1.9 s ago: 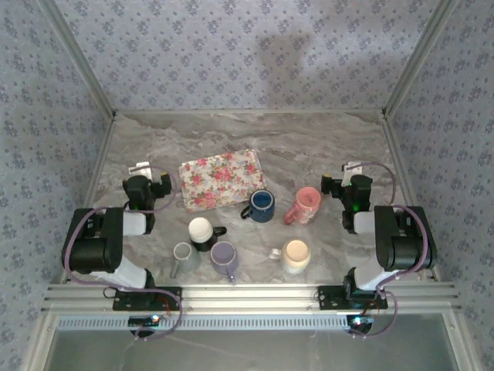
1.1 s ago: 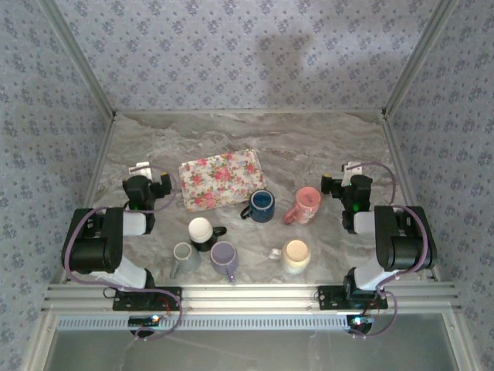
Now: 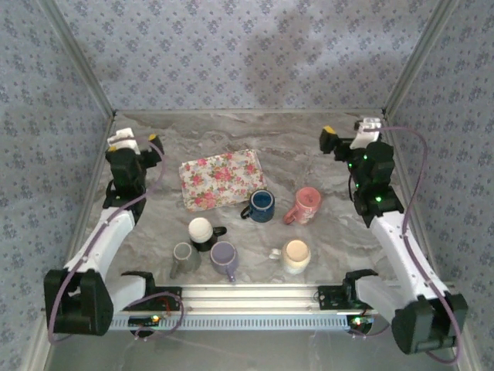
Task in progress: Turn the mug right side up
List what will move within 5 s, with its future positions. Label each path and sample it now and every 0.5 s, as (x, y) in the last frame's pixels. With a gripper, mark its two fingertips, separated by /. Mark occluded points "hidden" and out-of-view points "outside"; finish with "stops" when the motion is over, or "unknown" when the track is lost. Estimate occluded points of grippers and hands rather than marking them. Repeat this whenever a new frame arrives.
pink patterned mug: (305, 206) (305, 206) (305, 206) (305, 206) (305, 206) (305, 206) (307, 205) (307, 195) (300, 173) (293, 151) (286, 155)
robot's left gripper: (121, 146)/(151, 137) (184, 167)/(214, 171) (183, 184)/(210, 181) (183, 184)/(209, 182) (181, 184)/(208, 183) (181, 184)/(208, 183) (182, 185)/(209, 184) (187, 185)/(215, 186) (217, 184)/(236, 184) (249, 182)/(253, 185) (258, 187)/(257, 190)
robot's right gripper: (328, 128)/(359, 129) (299, 161)/(328, 156) (305, 175)/(333, 189) (309, 183)/(328, 208) (302, 185)/(318, 210) (301, 190)/(316, 213) (300, 196)/(314, 215) (308, 178)/(325, 197) (305, 153)/(322, 162) (292, 151)/(299, 154) (275, 165)/(276, 165)

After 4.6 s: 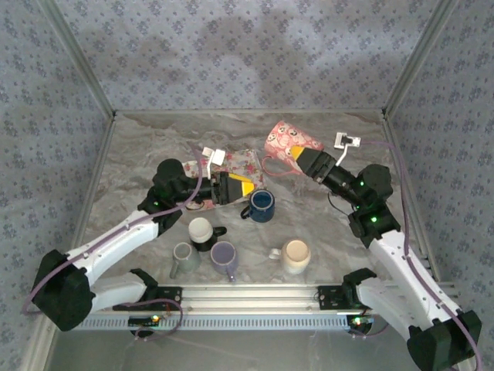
pink patterned mug: (292, 147) (285, 158) (277, 168) (270, 179) (248, 165) (226, 151) hidden hidden hidden hidden hidden
robot's left gripper: (251, 182)/(253, 186) (260, 189)/(258, 192) (264, 194)/(263, 195) (263, 198)/(262, 200) (256, 198)/(256, 200) (225, 166)/(229, 167) (195, 173)/(200, 173) (192, 174)/(196, 174) (192, 182)/(197, 182) (188, 180)/(193, 179) (184, 179)/(195, 178)
robot's right gripper: (293, 149)/(297, 152) (274, 167)/(276, 167) (273, 177)/(274, 174) (274, 184)/(275, 179) (277, 188)/(282, 181) (294, 180)/(309, 174) (283, 184)/(301, 179) (285, 183)/(304, 179) (283, 185)/(304, 181) stops

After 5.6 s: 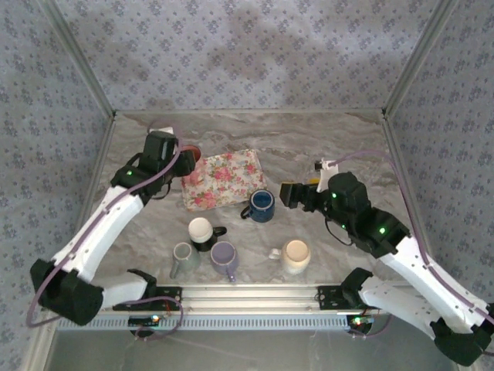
cream mug: (293, 257) (293, 257) (293, 257) (293, 257) (293, 257) (293, 257) (294, 252) (291, 218) (279, 178) (274, 166) (268, 171)
robot's left gripper: (172, 161)/(189, 158) (185, 171)/(202, 173) (185, 170)/(203, 174) (189, 172)/(206, 176) (191, 173)/(209, 179) (190, 173)/(208, 179) (189, 173)/(207, 179) (192, 173)/(209, 180) (219, 182)/(233, 186) (238, 179)/(239, 181) (254, 191)/(251, 193)
robot's right gripper: (283, 185)/(310, 182) (268, 197)/(298, 195) (279, 221)/(311, 220) (304, 232)/(325, 257) (295, 233)/(310, 261) (289, 241)/(304, 268) (292, 244)/(305, 267) (284, 204)/(304, 218) (270, 174)/(288, 169) (268, 169)/(274, 159) (261, 179)/(266, 164)

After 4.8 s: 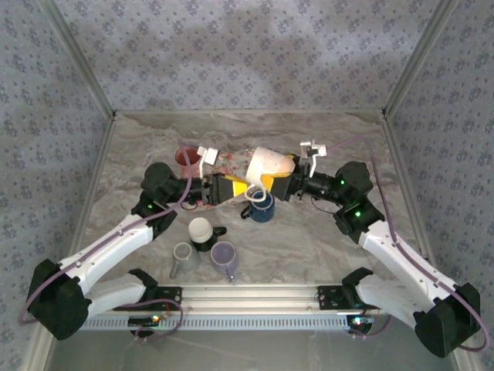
cream mug: (269, 170) (266, 172) (264, 171) (265, 179) (253, 172) (237, 162) (228, 160) (223, 161) (222, 162) hidden hidden
robot's left gripper: (248, 185)/(246, 187) (261, 195)/(259, 197) (262, 196)/(261, 197) (261, 203)/(260, 204) (254, 200)/(254, 202) (229, 178)/(233, 179) (222, 175)/(227, 177) (219, 176)/(223, 177) (216, 177)/(220, 178) (214, 174)/(219, 174) (212, 171)/(221, 173)
robot's right gripper: (263, 176)/(268, 163) (259, 180)/(265, 163) (256, 183)/(265, 162) (256, 191)/(267, 168) (267, 191)/(278, 168) (271, 193)/(287, 175) (265, 199)/(284, 184) (264, 202)/(283, 187) (265, 205)/(283, 190) stops

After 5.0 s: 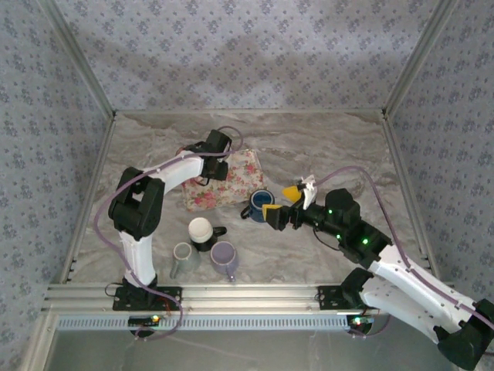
dark blue mug: (260, 206) (260, 206) (260, 206) (260, 206) (260, 206) (259, 207) (259, 207) (259, 207) (259, 207) (268, 199) (276, 191)
robot's left gripper: (212, 171)/(221, 173) (211, 161)/(222, 163) (202, 158)/(214, 159) (195, 173)/(208, 177) (197, 171)/(209, 176) (193, 170)/(206, 175) (193, 170)/(206, 175) (193, 170)/(206, 176) (195, 172)/(208, 178) (196, 172)/(209, 179) (207, 179)/(218, 185)
robot's right gripper: (264, 207)/(282, 193) (268, 206)/(288, 193) (264, 205)/(289, 190) (263, 187)/(289, 202) (256, 179)/(273, 202) (254, 185)/(271, 206) (257, 186)/(274, 208) (255, 191)/(272, 212) (254, 197)/(269, 215) (258, 199)/(272, 215) (270, 186)/(287, 200)

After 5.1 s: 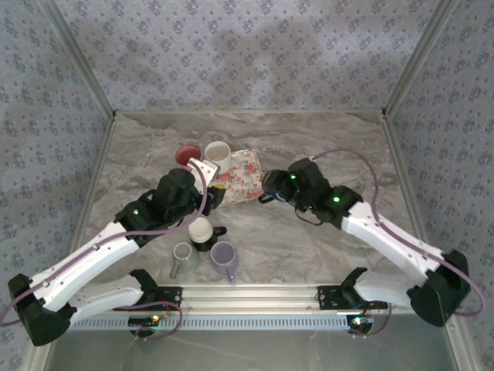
dark blue mug: (277, 186) (286, 154) (279, 154) (273, 160) (267, 162) (259, 160) (253, 161) (250, 164) (250, 163) hidden hidden
robot's left gripper: (210, 180)/(222, 187) (236, 179)/(242, 185) (252, 174)/(250, 175) (262, 180)/(260, 180) (265, 185)/(265, 184) (263, 186)/(263, 186) (249, 172)/(251, 172) (245, 177)/(248, 178) (247, 170)/(250, 171) (239, 170)/(242, 171) (239, 170)/(241, 170)
robot's right gripper: (272, 181)/(290, 193) (283, 158)/(296, 160) (280, 160)/(286, 159) (273, 168)/(278, 165) (270, 172)/(276, 167) (279, 175)/(288, 169) (299, 177)/(314, 182) (292, 185)/(313, 188) (295, 190)/(317, 192) stops

